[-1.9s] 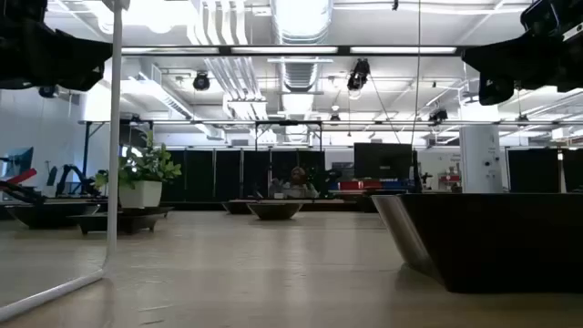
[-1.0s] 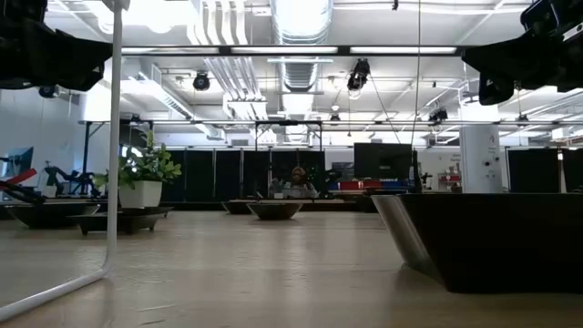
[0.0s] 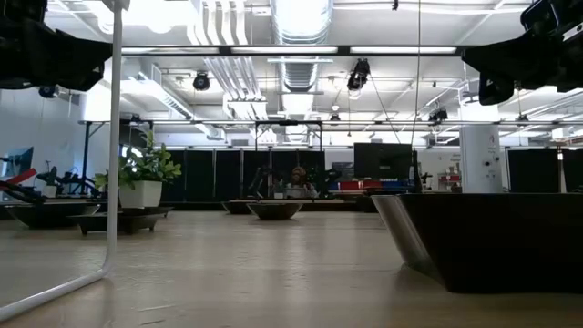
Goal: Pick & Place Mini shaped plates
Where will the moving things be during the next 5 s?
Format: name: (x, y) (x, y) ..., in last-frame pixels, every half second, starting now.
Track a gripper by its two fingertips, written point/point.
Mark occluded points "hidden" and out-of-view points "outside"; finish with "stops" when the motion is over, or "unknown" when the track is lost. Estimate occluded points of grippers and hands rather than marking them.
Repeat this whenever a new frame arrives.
robot's left gripper: (109, 57)/(109, 57) (109, 57)/(109, 57) (109, 57)/(109, 57) (109, 56)/(109, 56) (109, 56)/(109, 56) (109, 56)/(109, 56) (109, 56)/(109, 56) (118, 48)/(118, 48) (138, 61)/(138, 61) (119, 96)/(119, 96) (96, 145)/(96, 145)
robot's right gripper: (463, 57)/(462, 57) (463, 57)/(462, 57) (463, 57)/(462, 57) (460, 51)/(459, 51) (454, 24)/(453, 24) (431, 51)/(431, 51) (420, 52)/(420, 53) stops

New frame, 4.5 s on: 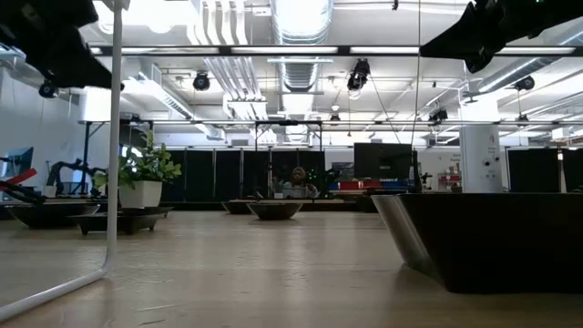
black oval dish: (52, 216) (52, 216) (52, 216) (52, 216) (52, 216) (52, 216) (54, 214) (62, 205) (69, 170) (54, 102) (10, 31)
robot's left gripper: (119, 96)/(119, 96) (96, 145)/(96, 145) (96, 151)/(96, 151) (70, 175)/(67, 174) (51, 194)/(38, 195) (54, 195)/(42, 196) (49, 211)/(36, 214) (43, 213)/(42, 213) (63, 152)/(63, 152) (30, 80)/(30, 80) outside

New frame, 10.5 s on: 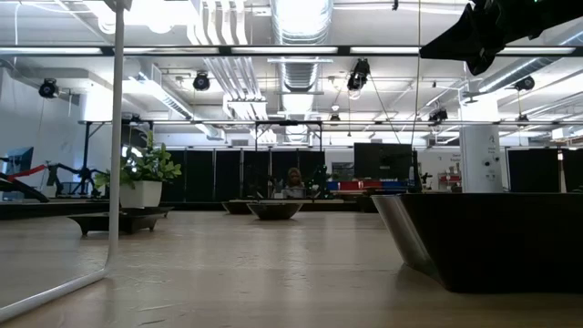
robot's left gripper: outside outside outside outside (163, 12)/(168, 9) (109, 98)/(115, 96) (100, 152)/(106, 150) (96, 180)/(103, 177) (98, 194)/(105, 191) (94, 206)/(101, 203) (98, 214)/(105, 211)

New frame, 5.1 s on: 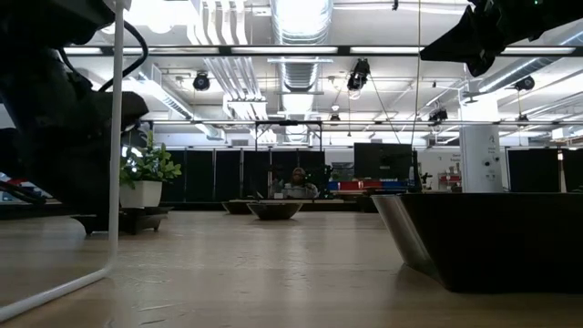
black square footed plate: (119, 223) (125, 204) (114, 138) (92, 40) (37, 16) hidden hidden hidden hidden hidden hidden
robot's left gripper: (99, 215)/(106, 212) (105, 209)/(105, 209) (128, 118)/(128, 118) (113, 45)/(113, 45) outside outside outside outside outside outside outside

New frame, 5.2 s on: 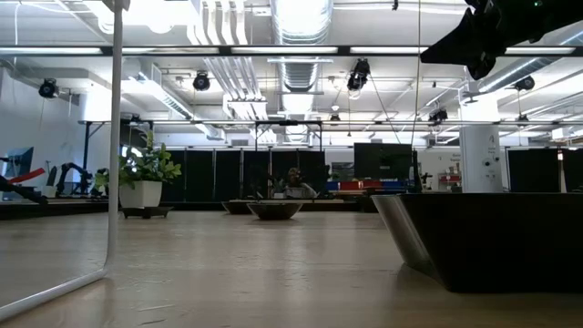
robot's right gripper: (420, 60)/(420, 60) (420, 60)/(420, 60) (420, 60)/(420, 60) (420, 60)/(420, 60) (420, 60)/(420, 60) (420, 61)/(420, 61) (413, 108)/(414, 108) (408, 132)/(408, 132) (401, 153)/(402, 153) (399, 159)/(399, 159) (404, 161)/(405, 161)

